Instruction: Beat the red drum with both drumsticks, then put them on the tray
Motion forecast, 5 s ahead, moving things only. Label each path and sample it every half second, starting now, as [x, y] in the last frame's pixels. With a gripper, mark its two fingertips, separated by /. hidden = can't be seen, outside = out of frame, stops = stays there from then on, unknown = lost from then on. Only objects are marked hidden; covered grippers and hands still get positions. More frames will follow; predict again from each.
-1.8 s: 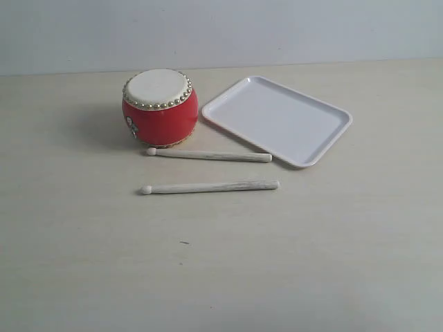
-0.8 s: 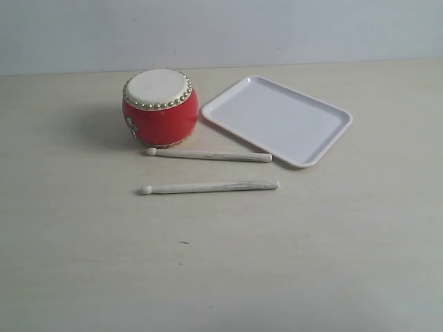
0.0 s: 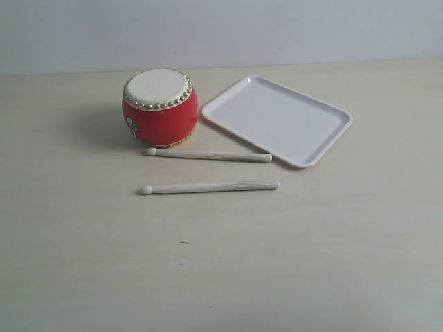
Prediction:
robot's right gripper: outside outside outside outside outside outside [442, 11]/[442, 11] [283, 75]/[283, 75] [243, 138]/[241, 128] [231, 151]/[231, 133] [231, 157]/[231, 140]

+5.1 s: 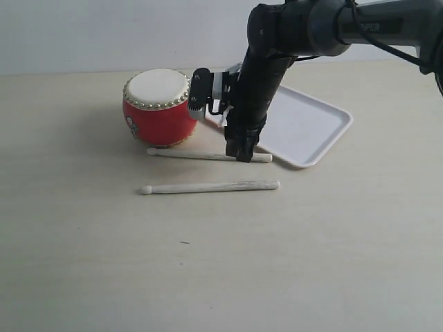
pale wooden drumstick: [210, 156] [210, 156] [210, 156] [212, 158] [137, 75] [88, 46] [80, 40] [81, 37] [155, 18] [167, 17] [152, 25]
robot's left gripper: outside outside outside outside outside outside outside outside outside [123, 0]/outside [143, 8]/outside
robot's right gripper: [231, 157]/[232, 140] [229, 159]/[231, 140] [233, 168]/[234, 151] [236, 160]/[236, 152] [197, 115]/[198, 107] [100, 78]/[104, 73] [87, 69]/[92, 64] [88, 69]/[92, 63] [169, 37]/[173, 35] [167, 38]/[171, 38] [142, 47]/[146, 46]

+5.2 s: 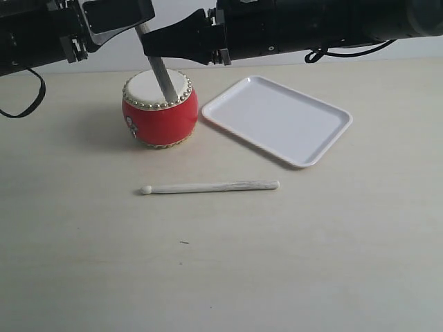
pale wooden drumstick: [143, 30] [142, 32] [141, 33] [140, 34] [140, 35] [107, 36] [68, 38] [33, 60] [5, 85] [71, 109] [71, 109]
robot's left gripper: [144, 12]/[160, 4] [157, 16]/[173, 8] [151, 18]/[170, 8] [157, 14]/[163, 11] [158, 16]/[163, 13] [115, 20]/[120, 18] [85, 43]/[93, 43] outside [8, 115]/[20, 118] [79, 127]/[87, 132] [80, 127]/[87, 132]
robot's right gripper: [140, 47]/[144, 45] [134, 47]/[138, 46] [133, 46]/[138, 47] [133, 46]/[137, 48] [132, 49]/[140, 50] [161, 82]/[178, 70] [230, 161]/[237, 128] [235, 177]/[239, 143] [252, 171]/[256, 137] [253, 189]/[253, 159] [250, 197]/[247, 167]

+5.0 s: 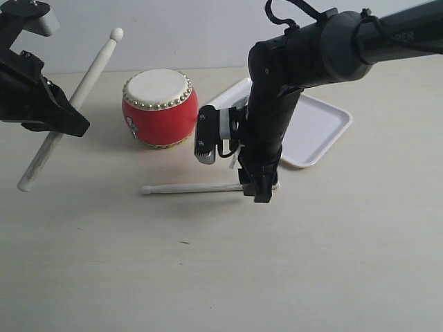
pale wooden drumstick: [71, 109] [71, 109] [71, 109] [71, 109] [69, 109] [66, 109] [70, 100] [77, 88] [89, 114] [101, 141] [87, 95]
pale wooden drumstick: [210, 187] [210, 187] [210, 187] [211, 185] [215, 158] [220, 115] [217, 87] [210, 63] [217, 56] [224, 50] [217, 111]
robot's left gripper: [80, 127]/[87, 132] [80, 127]/[87, 132] [80, 127]/[88, 132] [80, 127]/[88, 132] [76, 129]/[84, 134] [74, 130]/[82, 134] [73, 129]/[81, 133] [83, 103]/[91, 106] [102, 143]/[110, 146] [105, 155]/[113, 157] [93, 111]/[102, 113]
robot's right gripper: [250, 196]/[248, 167] [244, 197]/[243, 169] [236, 201]/[237, 177] [240, 196]/[240, 187] [234, 164]/[236, 155] [237, 130]/[243, 123] [237, 126]/[243, 118] [229, 89]/[236, 81] [261, 84]/[267, 75] [241, 75]/[249, 68] [232, 130]/[239, 124]

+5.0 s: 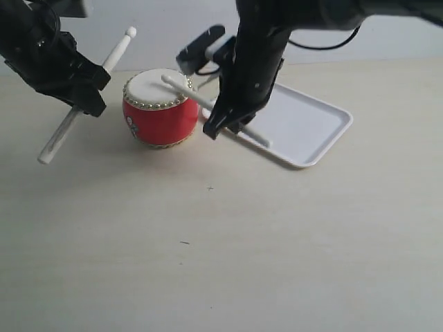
pale wooden drumstick: [87, 95] [102, 118] [105, 133] [108, 149] [101, 128] [87, 72] [95, 87] [98, 94] [98, 90] [110, 142] [93, 77]
pale wooden drumstick: [217, 111] [221, 28] [222, 22] [223, 15] [217, 54] [200, 116] [199, 92] [207, 129] [212, 83] [226, 17] [227, 55]
robot's left gripper: [93, 111]/[102, 113] [108, 134]/[116, 136] [107, 115]/[116, 117] [98, 101]/[108, 103] [112, 162]/[120, 164] [92, 84]/[102, 86] [114, 173]/[122, 175] [108, 127]/[116, 128] [106, 115]/[115, 117] [117, 172]/[125, 174] [99, 108]/[108, 110]
robot's right gripper: [232, 130]/[239, 124] [223, 51]/[232, 44] [218, 124]/[225, 118] [217, 106]/[225, 100] [209, 71]/[218, 64] [213, 156]/[220, 151] [212, 33]/[222, 26] [218, 146]/[225, 141] [221, 106]/[229, 100] [223, 34]/[233, 28] [238, 95]/[246, 88]

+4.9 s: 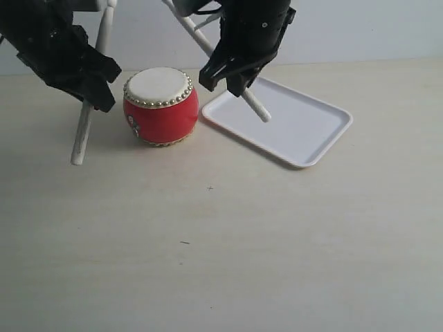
pale wooden drumstick: [95, 80] [86, 65] [91, 57] [93, 56] [95, 54] [96, 54] [98, 53] [92, 51] [63, 47] [76, 50] [78, 46]
pale wooden drumstick: [215, 57] [274, 50] [285, 73] [289, 85] [286, 91] [286, 99] [290, 105] [294, 106] stops
robot's left gripper: [102, 106]/[111, 109] [96, 88]/[105, 92] [109, 83]/[118, 86] [109, 80]/[118, 83] [112, 77]/[121, 80] [113, 76]/[122, 79] [117, 73]/[126, 75] [118, 71]/[127, 74] [89, 53]/[95, 52] [103, 54]/[107, 51] [107, 47]/[109, 42]
robot's right gripper: [232, 93]/[240, 86] [308, 73]/[315, 68] [291, 99]/[297, 93] [303, 105]/[308, 101] [298, 109]/[303, 105] [297, 113]/[303, 109] [295, 115]/[306, 108] [287, 77]/[304, 68] [216, 64]/[230, 65] [149, 84]/[162, 81] [113, 86]/[126, 80]

